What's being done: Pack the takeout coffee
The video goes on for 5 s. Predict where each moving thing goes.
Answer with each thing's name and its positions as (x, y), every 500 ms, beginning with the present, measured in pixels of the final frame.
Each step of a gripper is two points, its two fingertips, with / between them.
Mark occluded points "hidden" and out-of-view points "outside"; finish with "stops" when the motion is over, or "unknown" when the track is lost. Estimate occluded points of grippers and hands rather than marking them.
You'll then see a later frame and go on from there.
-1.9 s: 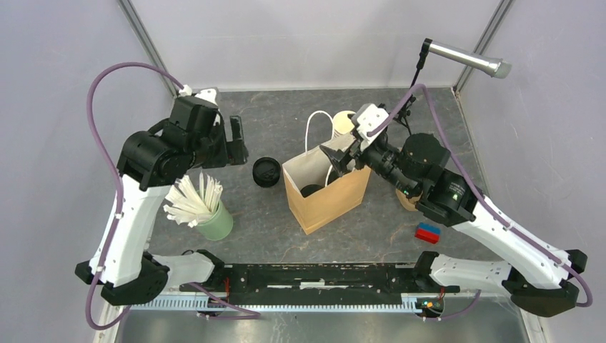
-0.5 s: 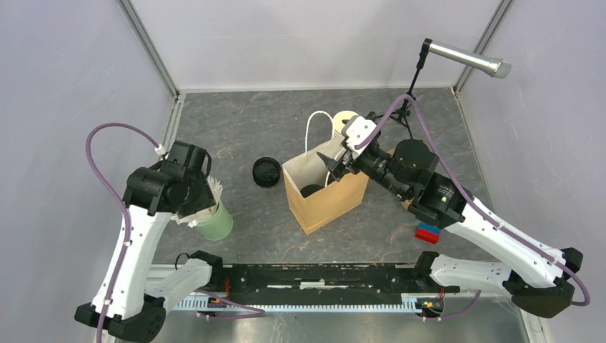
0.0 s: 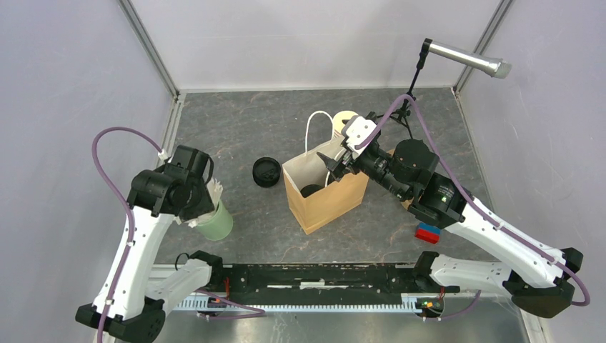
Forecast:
white wrapped straw: (203, 202) (202, 199) (202, 194) (219, 187) (248, 177) (270, 151) (292, 152) (309, 150) (319, 162) hidden hidden
robot's left gripper: (197, 214)/(207, 210) (201, 204)/(201, 204) (205, 188)/(205, 188) (208, 190)/(208, 190) (231, 177)/(231, 177) (245, 155)/(245, 155) (268, 153)/(268, 153) (284, 148)/(284, 148) (301, 155)/(301, 155) (267, 146)/(289, 144) (204, 182)/(231, 177)
robot's right gripper: (318, 151)/(342, 121) (318, 152)/(341, 122) (311, 156)/(332, 124) (302, 161)/(320, 126) (320, 145)/(346, 112) (331, 141)/(359, 110) (337, 144)/(366, 113) (337, 144)/(366, 114) (335, 145)/(363, 115) (328, 146)/(354, 116) (324, 148)/(350, 118)

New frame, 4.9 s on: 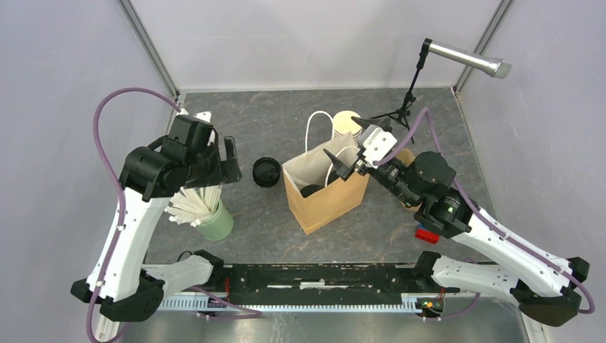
white wrapped straw: (208, 201) (208, 201) (208, 201) (208, 201) (208, 201) (208, 200) (208, 199) (204, 189) (225, 158) (264, 134) (296, 105)
robot's left gripper: (209, 179)/(239, 174) (194, 180)/(213, 174) (192, 210)/(222, 198) (197, 213)/(215, 206) (196, 217)/(208, 212) (198, 219)/(205, 217) (201, 206)/(201, 206) (200, 177)/(200, 177) (210, 156)/(210, 156) (241, 134)/(241, 134) (267, 109)/(267, 109)
robot's right gripper: (324, 148)/(350, 118) (328, 148)/(354, 117) (330, 151)/(356, 121) (332, 152)/(359, 123) (332, 151)/(358, 122) (331, 153)/(357, 124) (332, 153)/(358, 124) (328, 154)/(352, 125) (328, 151)/(353, 121) (332, 140)/(361, 112) (340, 135)/(372, 109)

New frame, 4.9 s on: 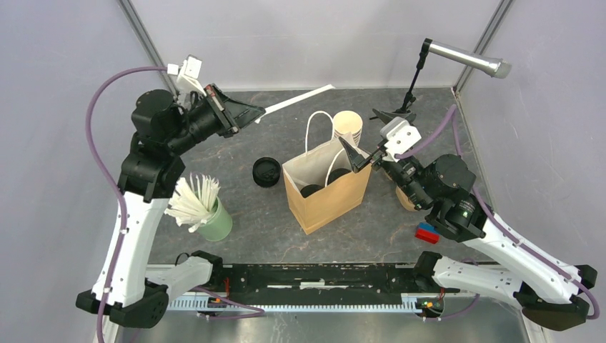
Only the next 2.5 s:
white wrapped straw: (294, 100) (304, 136) (310, 151) hidden hidden hidden
robot's left gripper: (264, 108)/(264, 108) (277, 137)/(277, 137) (281, 150)/(281, 150) (291, 157)/(292, 156) (273, 133)/(292, 130) (217, 113)/(245, 113)
robot's right gripper: (340, 135)/(372, 109) (345, 132)/(377, 107) (347, 131)/(381, 106) (347, 131)/(381, 107) (336, 139)/(366, 116) (332, 125)/(365, 108)

